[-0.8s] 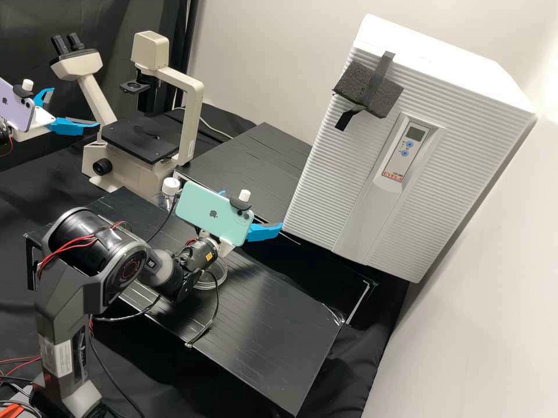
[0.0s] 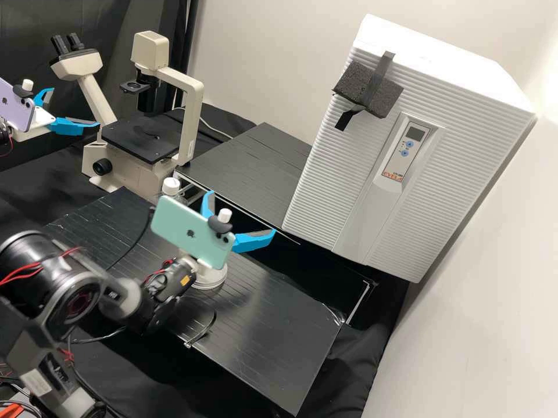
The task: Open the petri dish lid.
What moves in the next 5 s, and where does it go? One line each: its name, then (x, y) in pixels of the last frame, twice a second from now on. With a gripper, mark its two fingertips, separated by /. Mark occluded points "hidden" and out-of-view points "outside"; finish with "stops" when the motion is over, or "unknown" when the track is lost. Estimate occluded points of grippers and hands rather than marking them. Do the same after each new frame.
robot's right gripper: (270, 237)/(208, 198) (225, 232)/(152, 199) (229, 254)/(161, 218) (228, 267)/(161, 228) (226, 271)/(160, 234) (228, 271)/(162, 231) (231, 280)/(167, 239) (231, 280)/(167, 240) (228, 275)/(174, 240) (235, 282)/(175, 240) (232, 280)/(182, 243)

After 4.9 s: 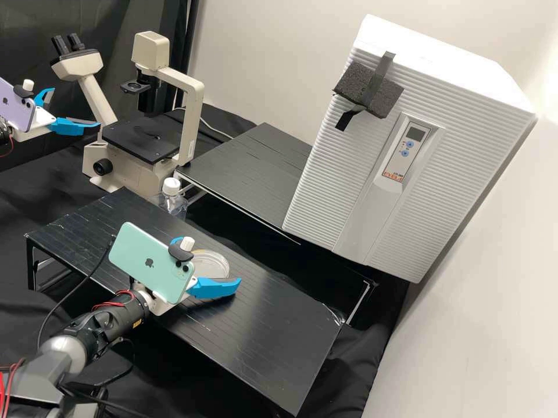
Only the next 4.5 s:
clear petri dish lid: (204, 267) (204, 266) (205, 266) (210, 262) (239, 285) (253, 302) (252, 305) (257, 311) stops
robot's right gripper: (232, 279)/(182, 242) (230, 278)/(180, 240) (229, 278)/(181, 240) (230, 279)/(181, 238) (256, 313)/(218, 253) (272, 322)/(238, 265) (267, 323)/(233, 270) (271, 333)/(242, 276) (270, 336)/(237, 272) (265, 351)/(242, 273)

